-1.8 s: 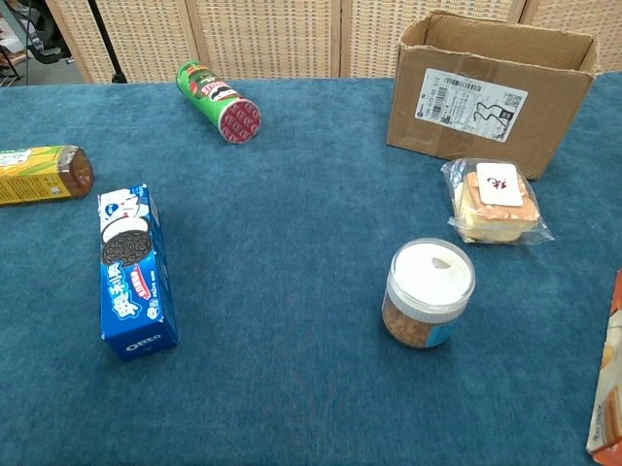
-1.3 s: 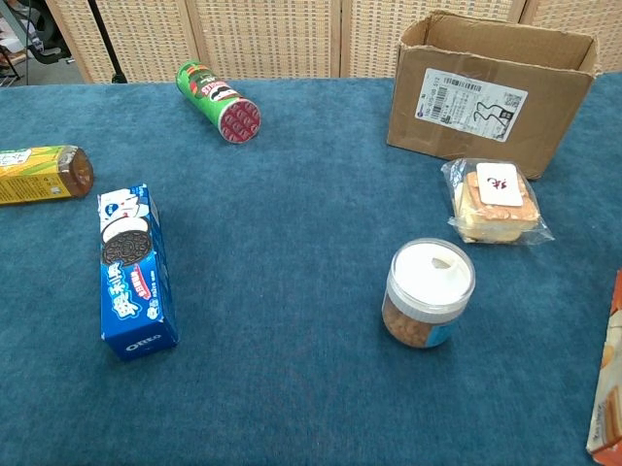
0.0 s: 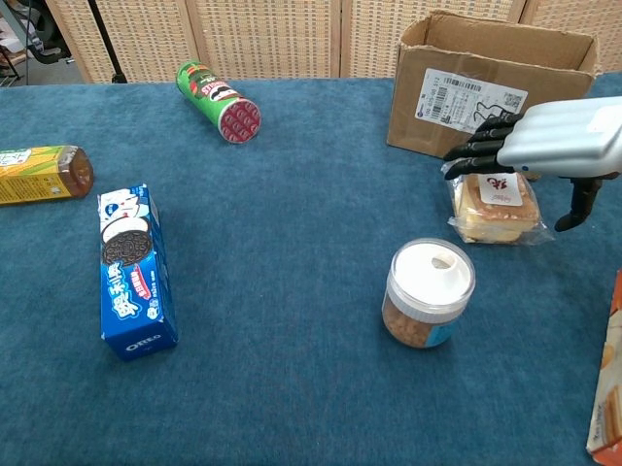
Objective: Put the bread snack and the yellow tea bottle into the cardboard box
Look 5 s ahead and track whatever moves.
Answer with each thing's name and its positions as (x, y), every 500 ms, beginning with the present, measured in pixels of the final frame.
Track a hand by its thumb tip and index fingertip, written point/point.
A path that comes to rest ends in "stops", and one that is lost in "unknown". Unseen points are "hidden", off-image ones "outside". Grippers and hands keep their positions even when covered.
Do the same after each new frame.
bread snack in clear wrapper: (496, 202) (508, 210) (517, 73) (498, 1) (475, 10) hidden hidden hidden hidden hidden hidden
yellow tea bottle: (33, 175) (33, 175) (33, 175) (33, 175) (33, 175) (33, 175) (33, 175) (33, 175) (33, 175) (30, 171) (75, 138)
left robot hand: outside outside outside outside outside outside outside outside outside (0, 188)/(28, 124) (50, 164)/(71, 110)
right robot hand: (557, 228)/(446, 177) (550, 224)/(474, 199) outside outside (509, 27)/(442, 0) outside outside outside outside outside outside

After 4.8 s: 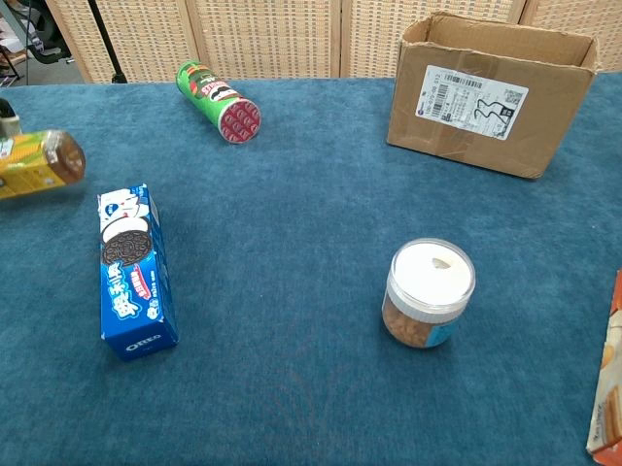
yellow tea bottle: (25, 165) (150, 98) (285, 125) (342, 199) (335, 206) (335, 206) (335, 206) (335, 206) (335, 206) (335, 204) (353, 56)
left robot hand: (0, 192)/(14, 136) (125, 123)/(158, 70) (254, 136)/(303, 98) (308, 175)/(400, 112) (194, 101)/(267, 0) outside outside outside outside outside outside
right robot hand: outside outside outside outside outside outside (478, 176)/(344, 153) (444, 190)/(319, 178) (412, 209)/(297, 208) (374, 202)/(301, 209) (400, 65)/(318, 48)

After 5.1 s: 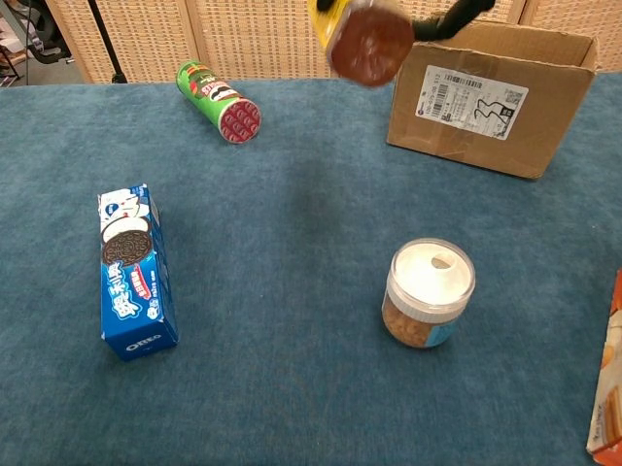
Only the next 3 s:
yellow tea bottle: (358, 19) hidden hidden (535, 2) (532, 10) (513, 19) hidden
right robot hand: (408, 31)/(322, 8) outside outside outside outside (495, 17)/(562, 4) (468, 39)/(554, 0)

